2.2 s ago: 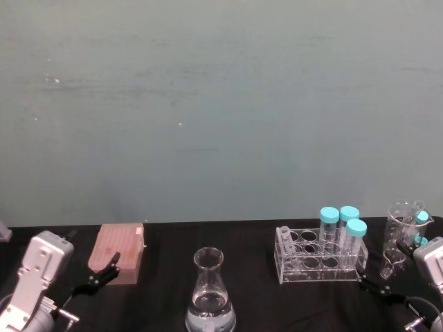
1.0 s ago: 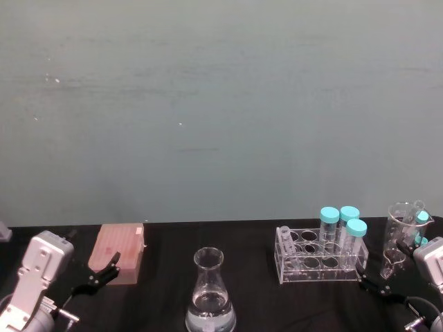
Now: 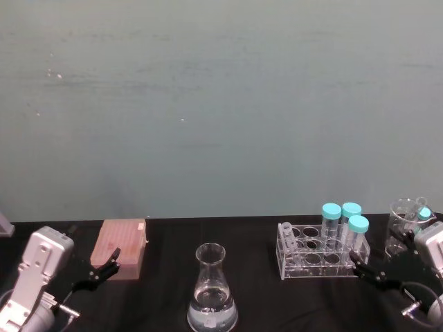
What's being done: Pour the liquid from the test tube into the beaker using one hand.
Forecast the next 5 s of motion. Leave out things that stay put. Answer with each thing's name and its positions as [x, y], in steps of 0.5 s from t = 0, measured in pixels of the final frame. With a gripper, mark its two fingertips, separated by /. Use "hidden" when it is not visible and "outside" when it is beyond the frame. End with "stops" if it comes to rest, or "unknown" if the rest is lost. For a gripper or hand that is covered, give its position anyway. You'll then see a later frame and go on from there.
right gripper: [351, 253]/[390, 230] [321, 238]/[357, 207] [300, 235]/[332, 203] [293, 238]/[322, 206] [285, 241]/[313, 208] [278, 243]/[304, 211] [271, 246]/[297, 214] [272, 246]/[299, 215] [274, 246]/[300, 215] [274, 246]/[300, 216] [277, 243]/[299, 219]

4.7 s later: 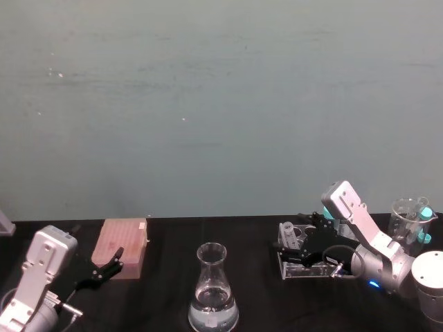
clear uncapped test tube: [292, 248] [293, 245] [294, 243] [294, 235] [295, 216] [290, 205] [276, 208] [262, 213] [250, 219] [242, 222] [237, 222]
right gripper: [274, 246]/[300, 216] [278, 241]/[299, 220] [282, 237]/[298, 225] [284, 227]/[297, 220] [284, 209]/[297, 202] [279, 197]/[291, 190] [261, 202]/[273, 193] [241, 210]/[251, 199] [229, 218]/[235, 206] [226, 223]/[226, 211] [225, 226]/[222, 215]

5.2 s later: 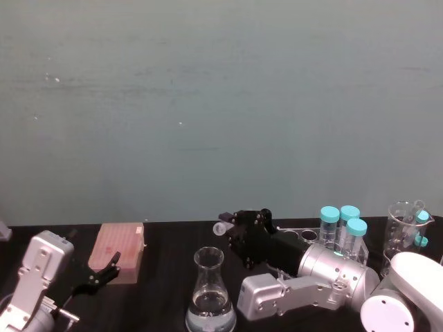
clear uncapped test tube: [235, 222] [230, 222] [231, 219] [233, 217] [233, 216] [233, 215] [233, 214] [233, 212] [235, 211] [248, 209] [274, 209]
right gripper: [225, 228]/[221, 216] [224, 229]/[218, 220] [226, 226]/[219, 218] [228, 223]/[221, 217] [228, 223]/[221, 217] [229, 222]/[221, 217] [229, 222]/[221, 216] [229, 221]/[220, 215] [230, 220]/[222, 213] [239, 214]/[237, 203] [265, 207]/[271, 198]

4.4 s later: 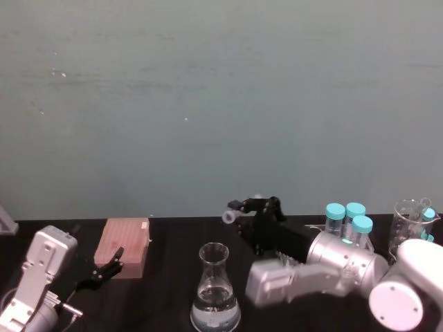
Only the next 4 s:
clear uncapped test tube: [242, 209] [269, 209] [295, 209] [297, 216] [292, 223] [291, 227] [290, 230] [292, 243] [293, 243]
right gripper: [233, 216]/[230, 204] [259, 209]/[264, 199] [285, 201]/[298, 195] [287, 206]/[300, 200] [282, 214]/[295, 207] [280, 218]/[294, 211] [280, 221]/[293, 214] [275, 226]/[290, 208] [271, 231]/[295, 203]

